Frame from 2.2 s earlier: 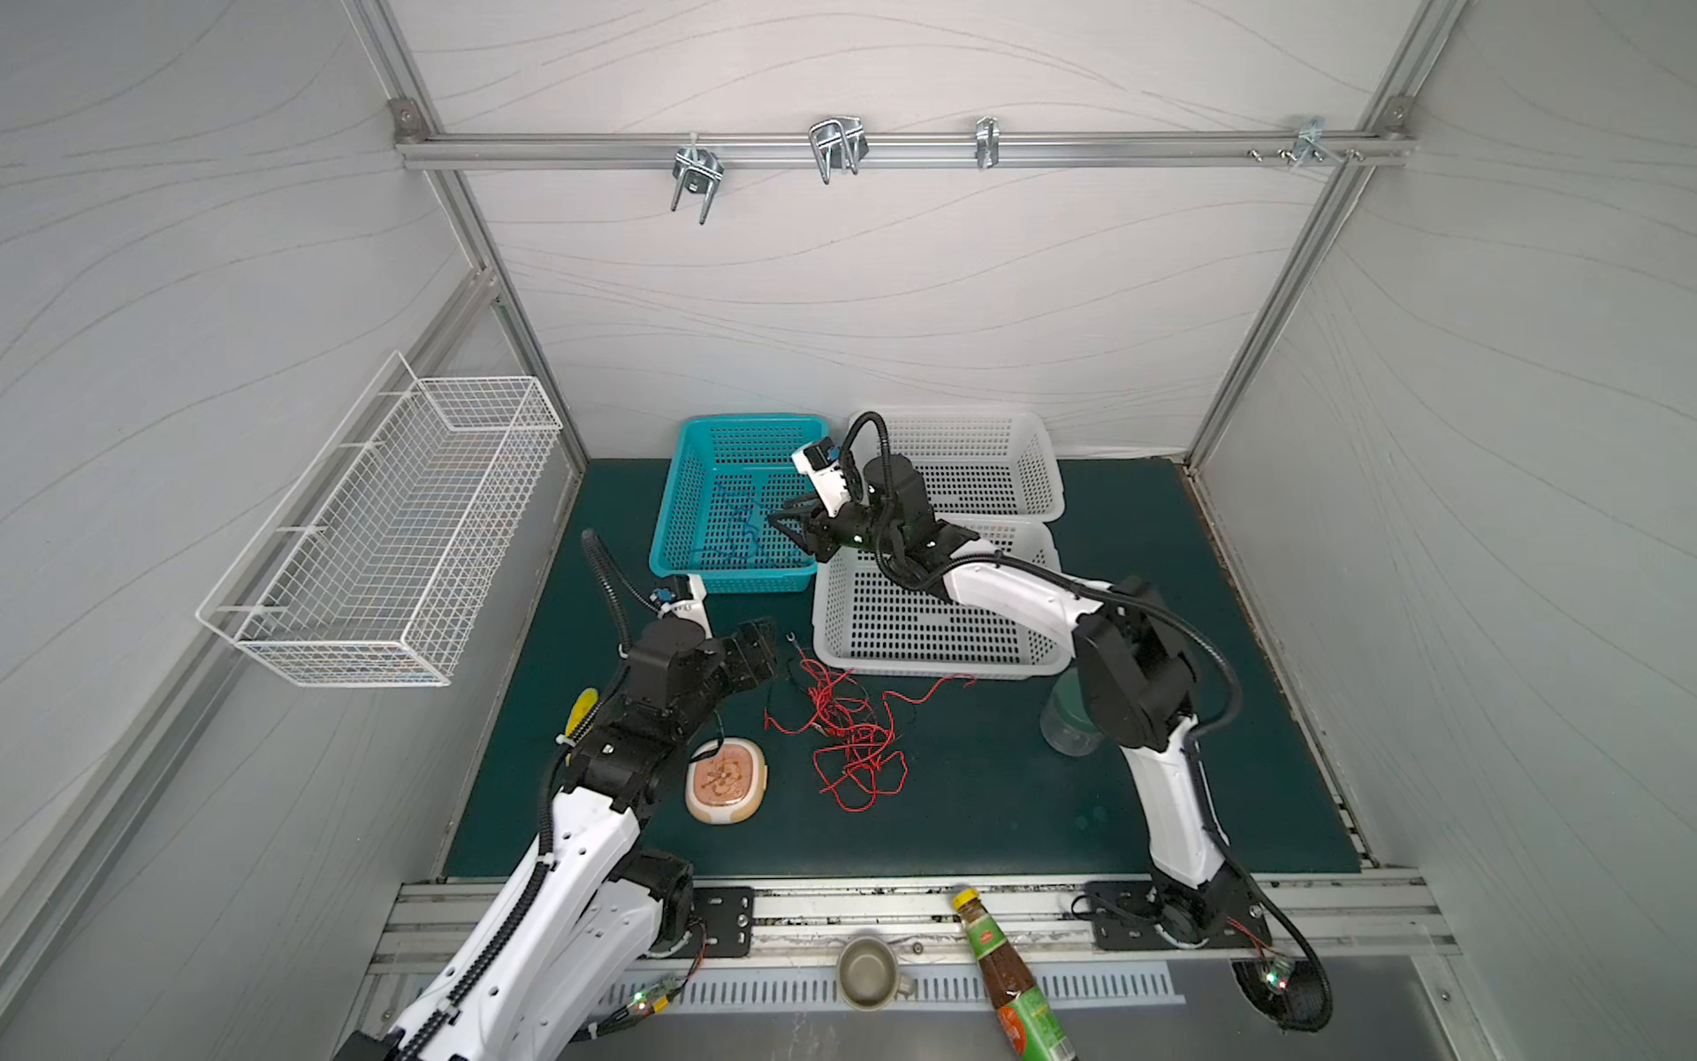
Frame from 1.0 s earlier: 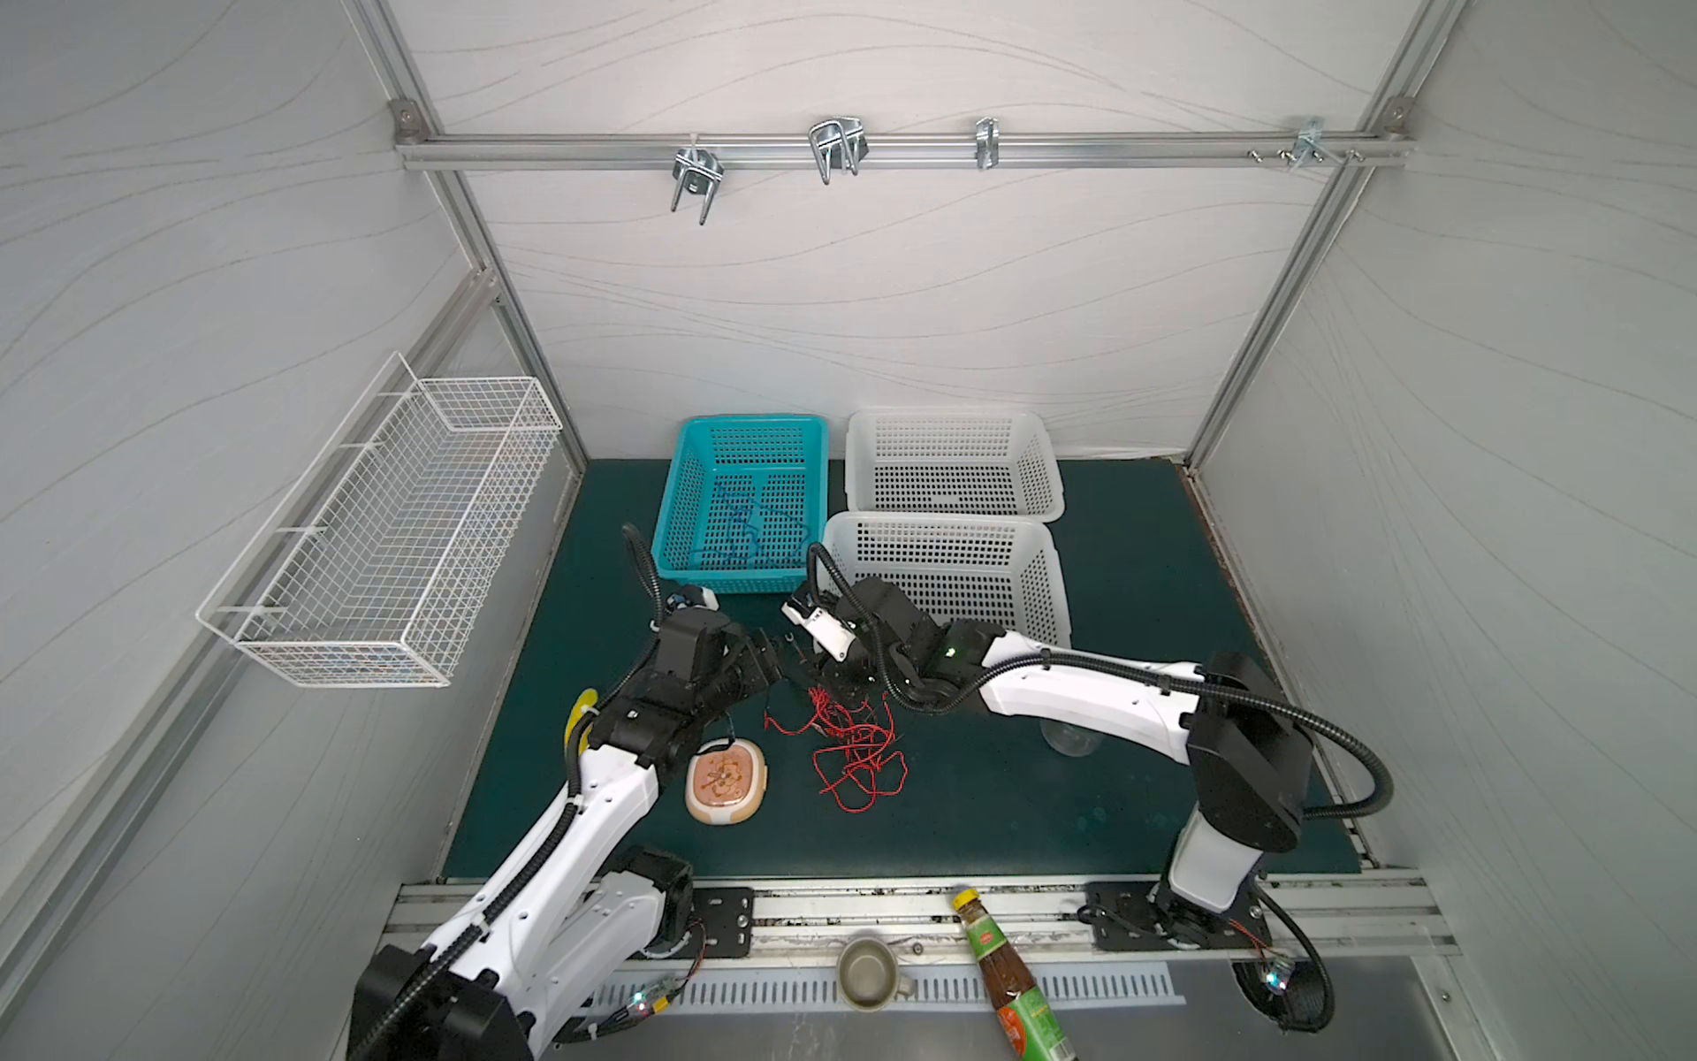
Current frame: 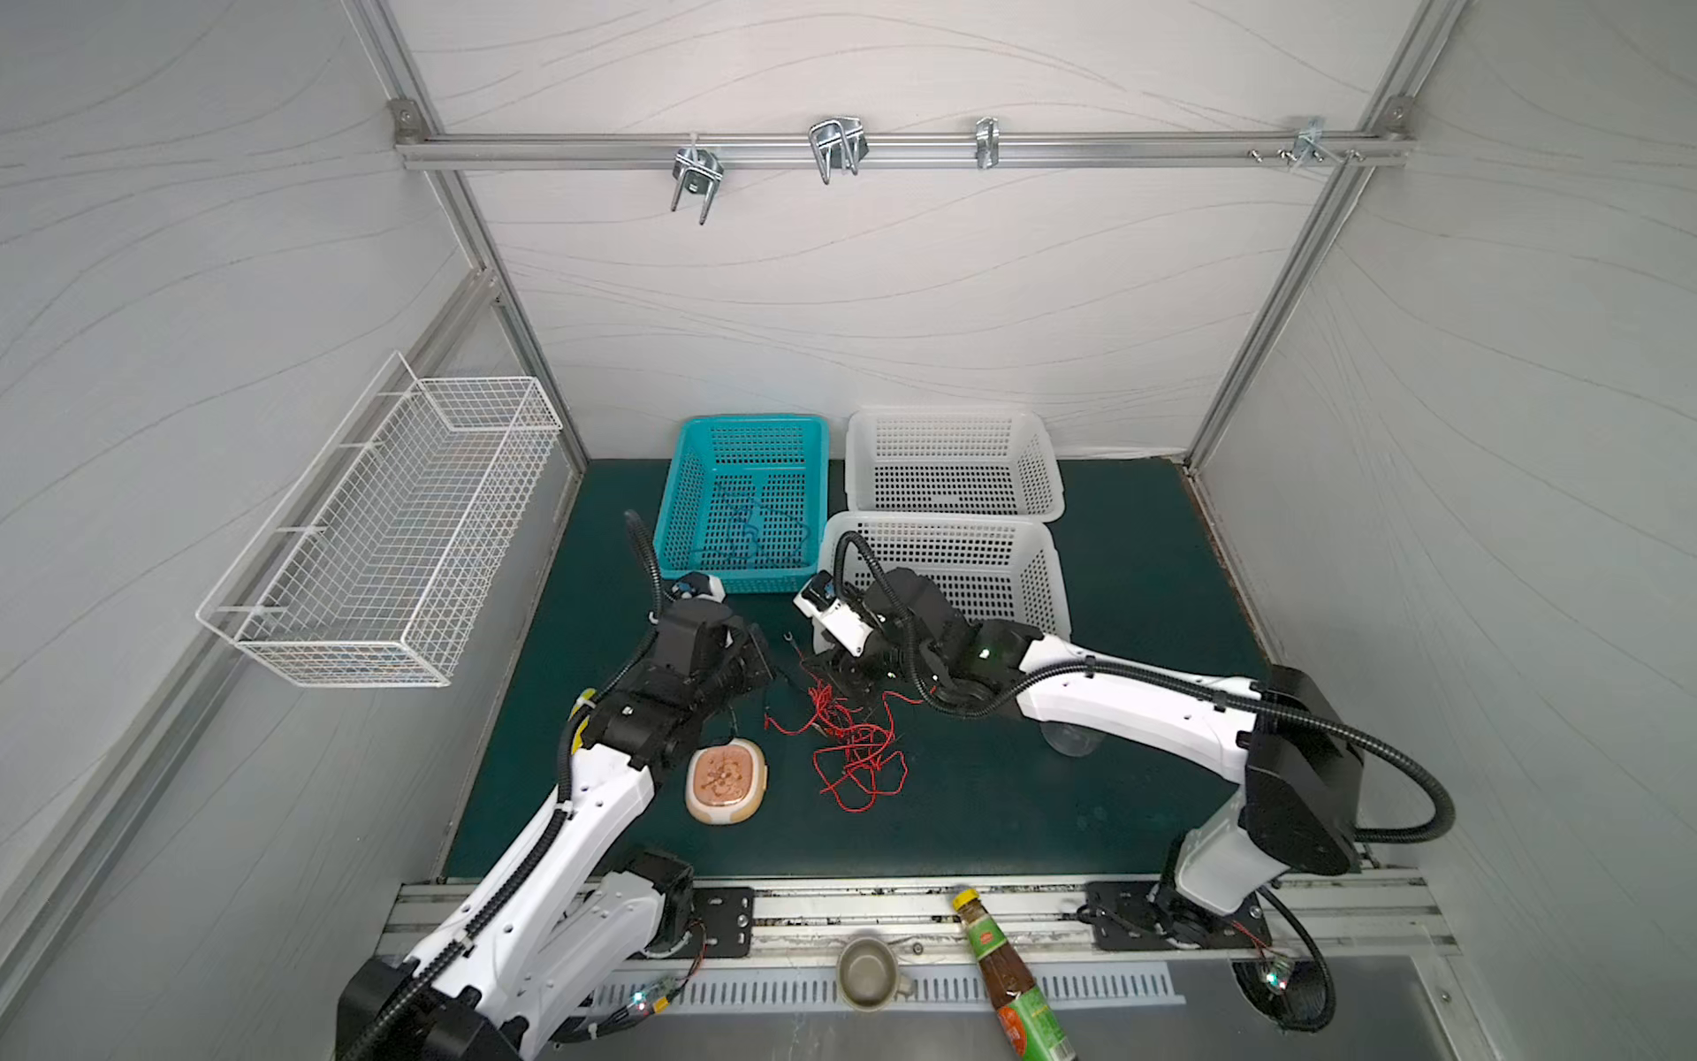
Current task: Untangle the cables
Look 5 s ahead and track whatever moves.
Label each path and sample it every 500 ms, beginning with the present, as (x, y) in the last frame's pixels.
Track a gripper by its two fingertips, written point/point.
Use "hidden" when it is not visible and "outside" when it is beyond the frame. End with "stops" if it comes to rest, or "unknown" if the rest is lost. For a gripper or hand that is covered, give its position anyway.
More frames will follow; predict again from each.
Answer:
red cable: (851, 735) (851, 735) (851, 735) (847, 730) (843, 727) (840, 727) (839, 727) (838, 727) (838, 724) (827, 712) (800, 690)
black cable: (803, 682) (798, 679) (788, 669) (787, 658) (793, 647) (817, 609) (833, 580) (845, 560) (858, 547) (853, 547) (827, 563)
left gripper: (764, 647)/(772, 671) (766, 645)/(774, 668) (776, 611)/(784, 637) (777, 604)/(786, 633) (766, 621)/(777, 653) (794, 627)/(797, 663) (831, 625)/(823, 666) (856, 627)/(839, 668) (839, 620)/(830, 654) (817, 588)/(815, 611) (807, 546)/(807, 560)
right gripper: (796, 666)/(806, 658) (785, 676)/(796, 668) (775, 643)/(784, 635) (784, 597)/(791, 590) (798, 536)/(803, 530) (821, 491)/(826, 485) (843, 468)/(848, 460) (861, 451)/(866, 443) (885, 446)/(890, 438) (890, 481)/(895, 473) (864, 552)/(869, 545)

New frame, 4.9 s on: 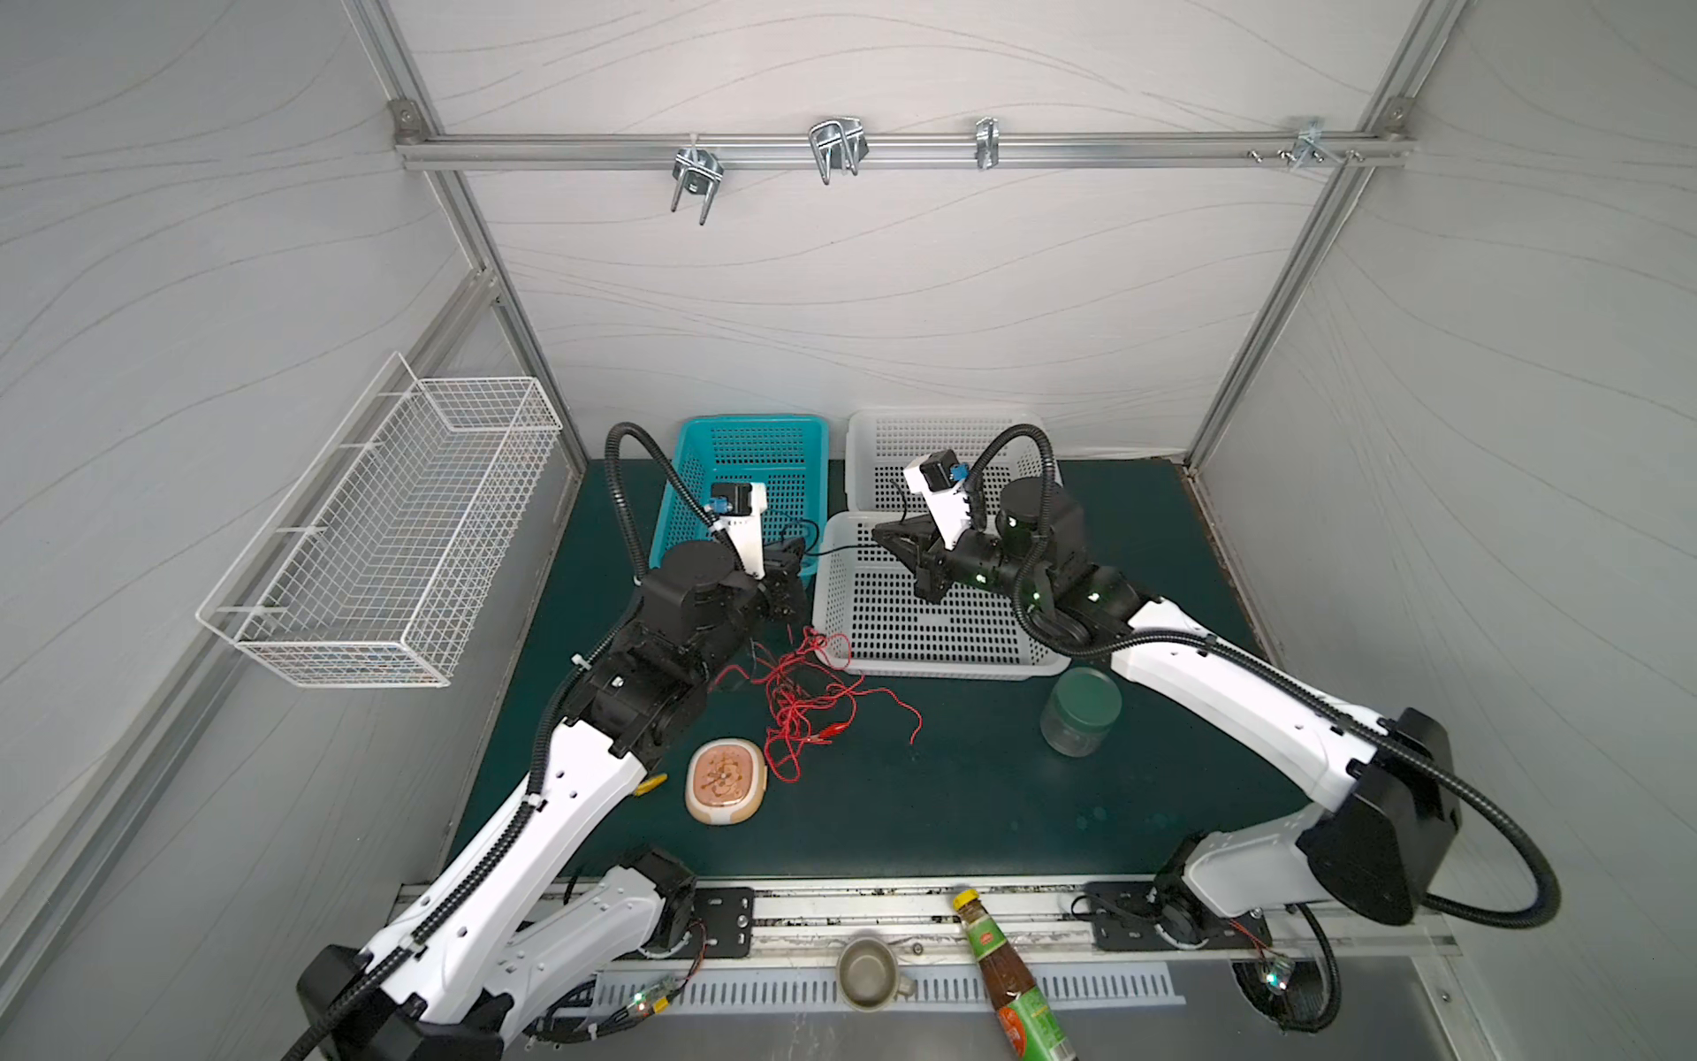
black cable: (827, 557) (825, 580) (818, 592) stops
left gripper: (803, 552)/(803, 565) (814, 542)/(814, 555) (819, 550)/(819, 563) (820, 552)/(820, 565) (822, 552)/(822, 566) (820, 557)/(820, 571) (810, 575)/(810, 595) (787, 610)/(791, 637) (770, 631)/(777, 663) (784, 645)/(791, 672) (791, 662)/(797, 679)
right gripper: (872, 536)/(878, 528) (835, 589)/(841, 582) (802, 610)/(810, 599) (801, 603)/(809, 593) (807, 610)/(815, 599) (799, 598)/(807, 588) (793, 592)/(800, 582) (791, 582)/(797, 573) stops

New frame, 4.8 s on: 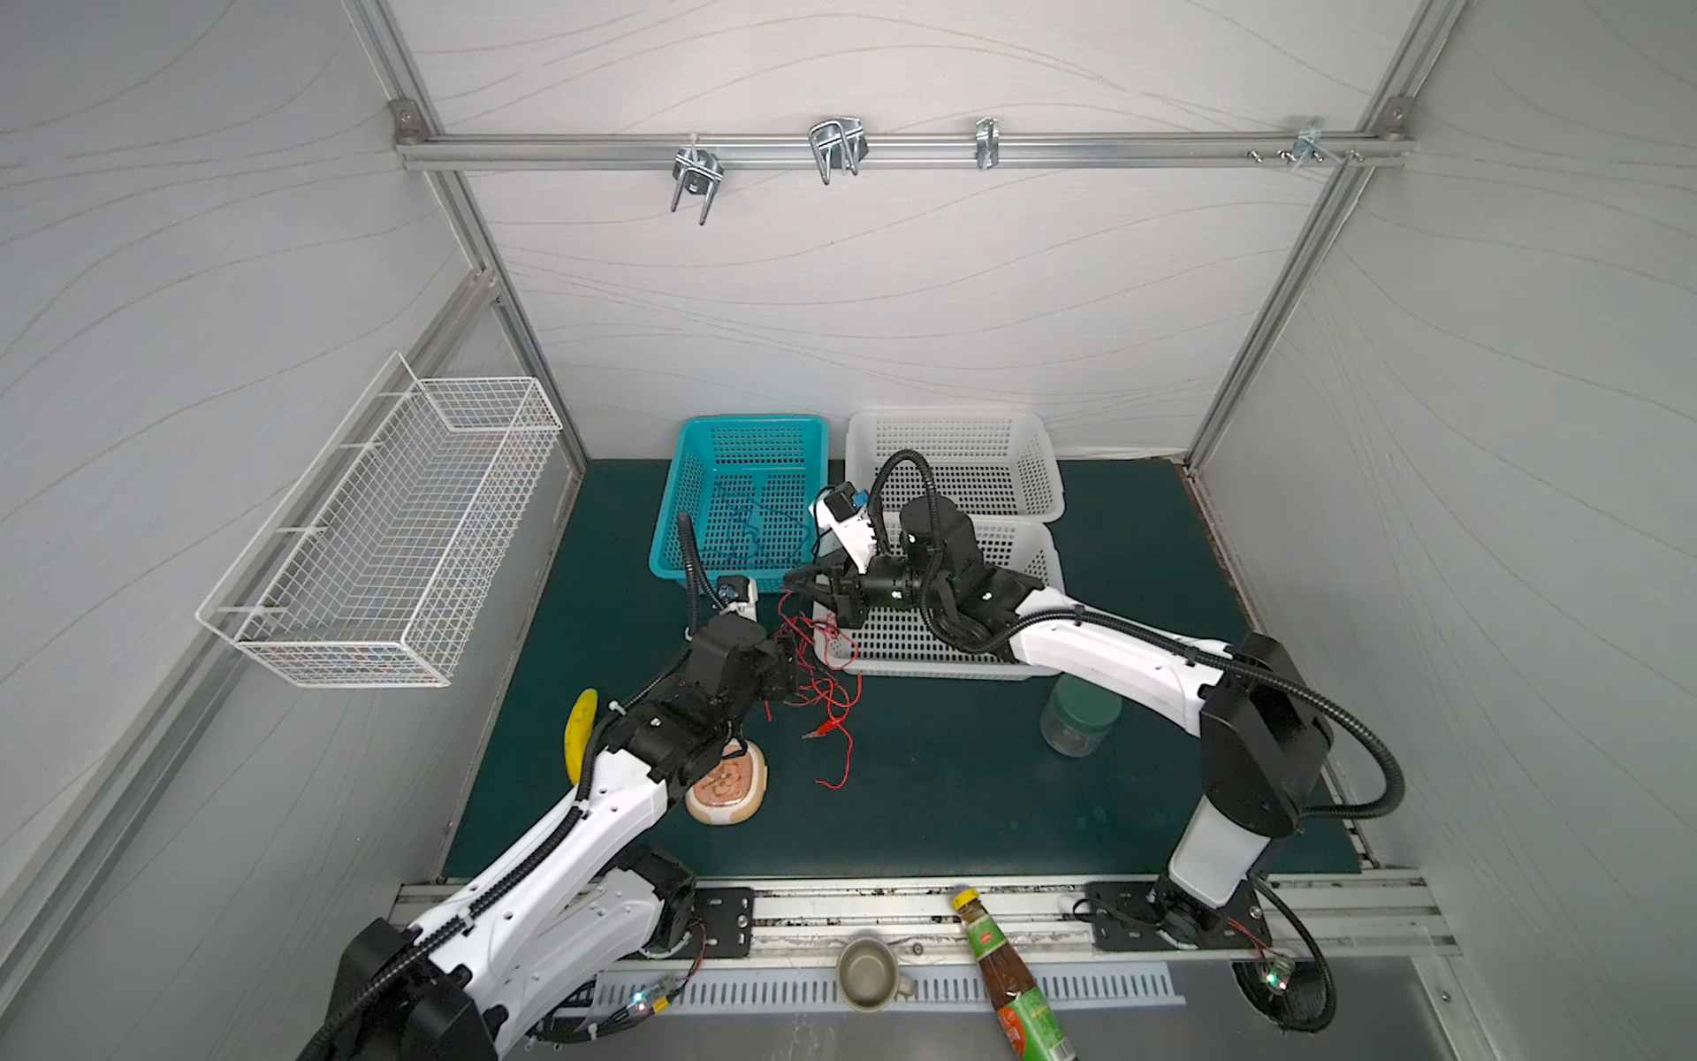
red cable: (814, 674) (808, 672) (802, 668) (791, 662) stops
black cable: (809, 602) (809, 594) (816, 585) (863, 582) (913, 585) (918, 587) (888, 590) stops
left gripper: (793, 660)/(798, 679) (788, 665)/(794, 679) (785, 668)/(790, 679) (768, 666)/(775, 677) (745, 664)/(753, 675) stops
right gripper: (785, 581)/(790, 573) (789, 573)/(795, 565) (801, 567)/(807, 559) (866, 557)/(872, 550) (940, 544)/(946, 539) (942, 549)/(947, 543) (888, 574)/(893, 567) (878, 586)/(883, 578) (891, 586)/(901, 573) (819, 631)/(833, 618) (788, 658)/(801, 645)

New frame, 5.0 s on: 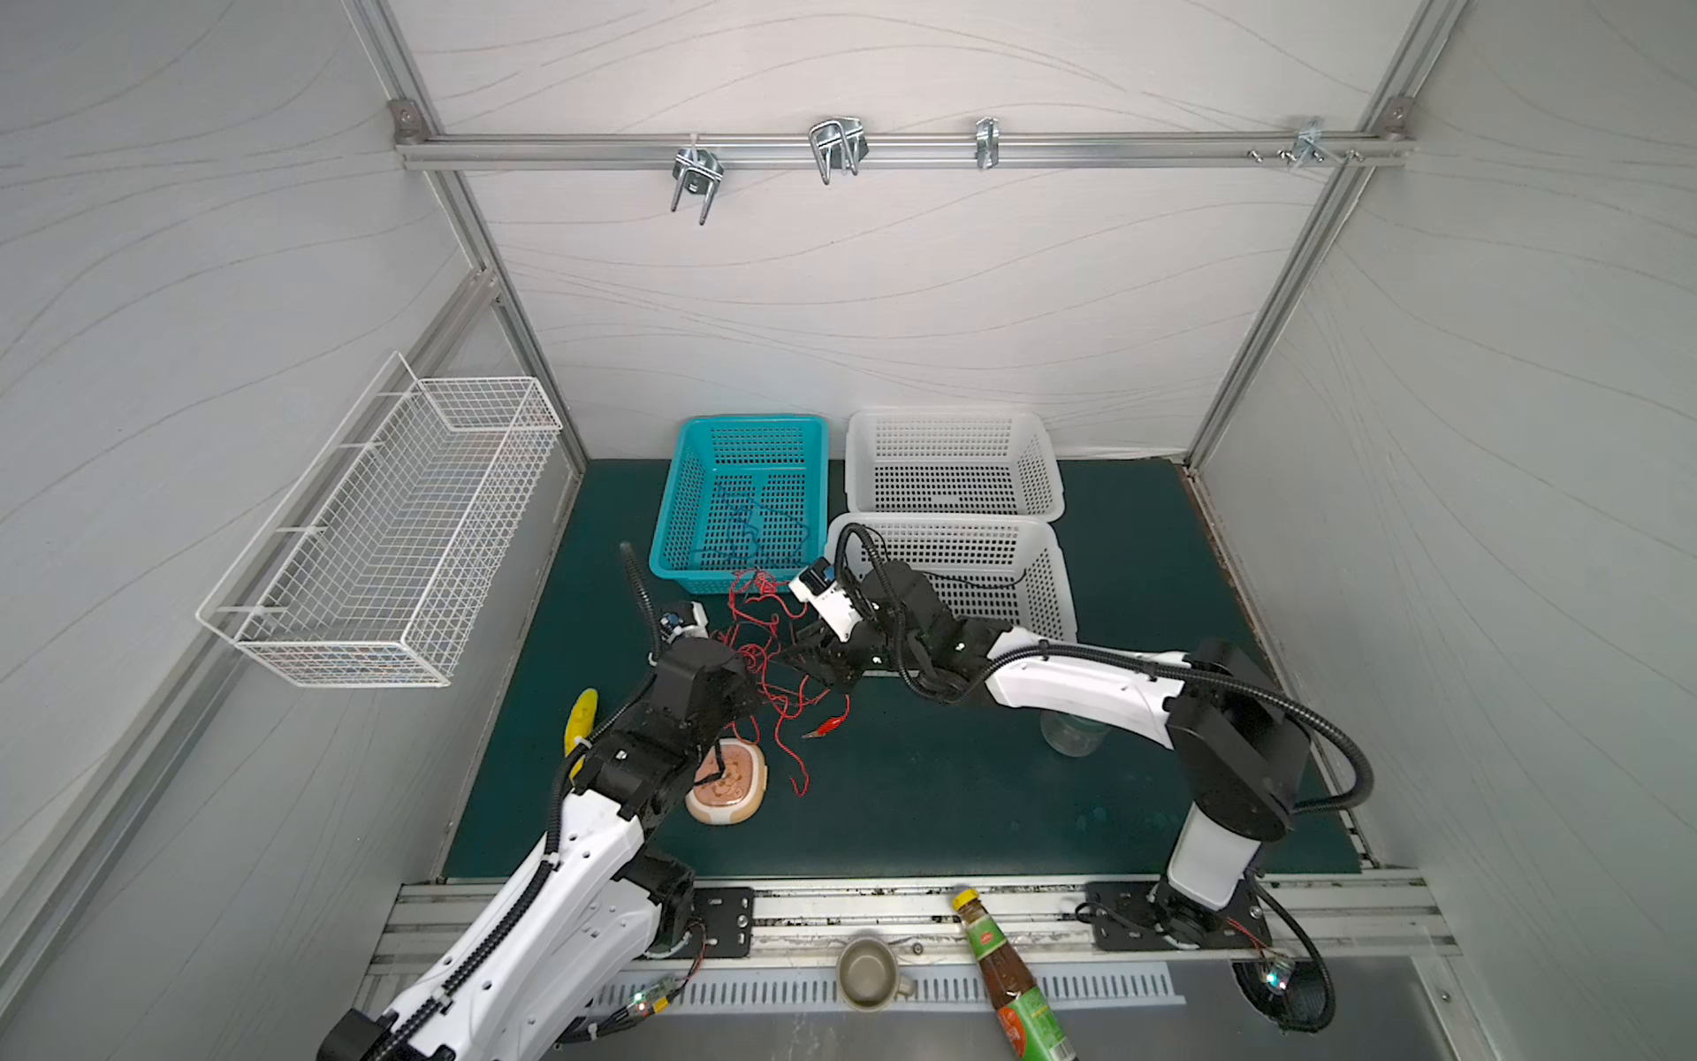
black cable: (878, 584) (878, 584) (878, 584) (878, 584) (875, 580) (869, 575) (863, 570) (859, 567) (863, 560) (873, 552) (888, 544)
right gripper: (788, 658)/(801, 645) (780, 647)/(793, 637) (781, 647)/(793, 637) (777, 638)/(786, 629) (779, 611)/(785, 603) (795, 578)/(801, 571) (814, 554)/(819, 549) (820, 552)/(825, 547) (833, 518)/(838, 512) (878, 481)/(883, 476) (944, 443)/(949, 438)

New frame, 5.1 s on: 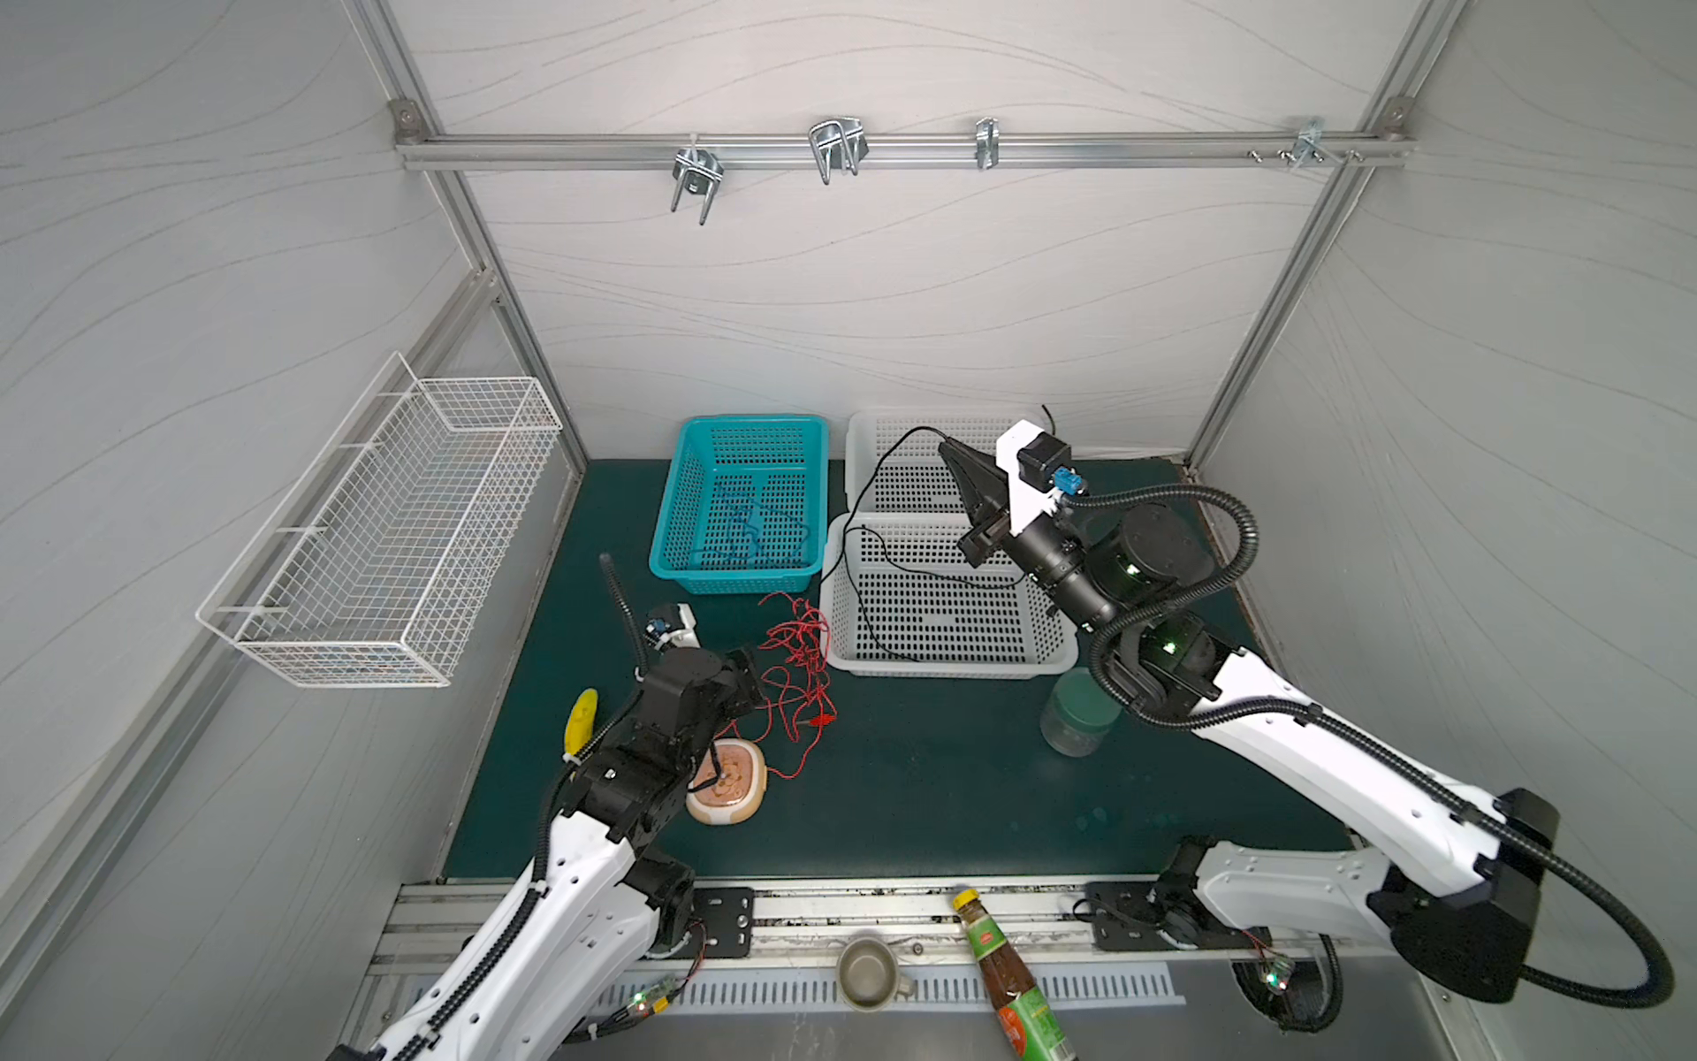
black cable: (888, 544) (880, 541) (909, 525) (920, 528) (935, 547) (937, 569) (904, 578) stops
left gripper: (745, 658)/(758, 692) (788, 623)/(796, 655) (793, 597)/(801, 615) (803, 602)/(809, 621) (810, 600)/(813, 621) (810, 602)/(813, 624) (801, 615)/(806, 639) (780, 631)/(788, 653) (774, 634)/(782, 653) (779, 630)/(786, 647) (785, 625)/(789, 642)
right gripper: (939, 446)/(944, 440) (933, 462)/(939, 456) (1021, 438)/(1029, 432) (1039, 432)/(1047, 427) (1067, 499)/(1075, 492) (1059, 526)/(1066, 518) (944, 554)/(949, 549) (949, 584)/(957, 576) (915, 584)/(928, 573) (898, 589)/(911, 577) (881, 594)/(894, 582)

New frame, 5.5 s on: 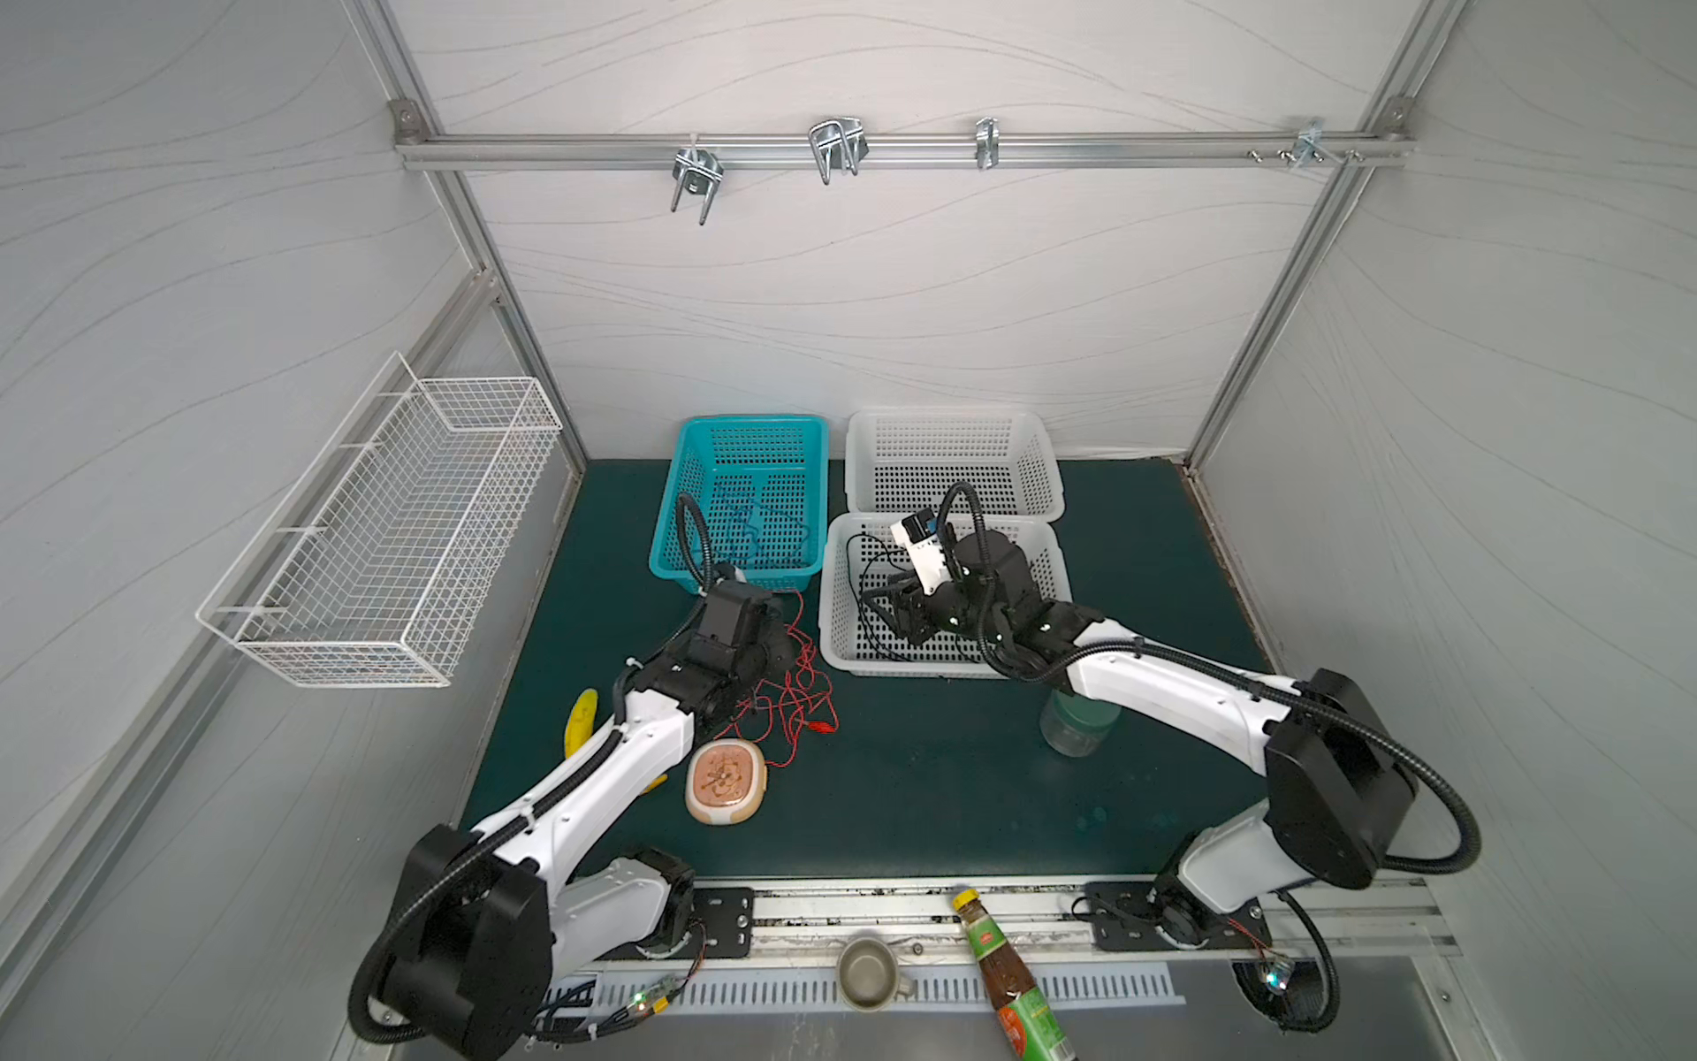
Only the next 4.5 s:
red cable: (790, 692) (783, 683) (780, 680) (777, 671) (786, 662) (802, 652) (808, 650) (805, 648) (799, 646) (789, 649)
white plastic basket: (947, 594) (947, 594) (947, 594) (947, 594) (958, 594) (984, 599) stops
left gripper: (790, 621)/(793, 637) (766, 623)/(771, 634) (757, 627)/(763, 637) (745, 634)/(750, 645) (732, 630)/(737, 641) (726, 625)/(731, 636) (730, 622)/(736, 632) (723, 613)/(730, 623) (717, 605)/(725, 615) (708, 590)/(718, 598)
right gripper: (864, 599)/(878, 586) (818, 599)/(831, 586) (791, 591)/(803, 581) (803, 602)/(811, 594) (860, 596)/(866, 590) (920, 593)/(925, 588) (946, 597)/(952, 592) (932, 587)/(937, 582) (894, 575)/(901, 568) (843, 609)/(855, 597)

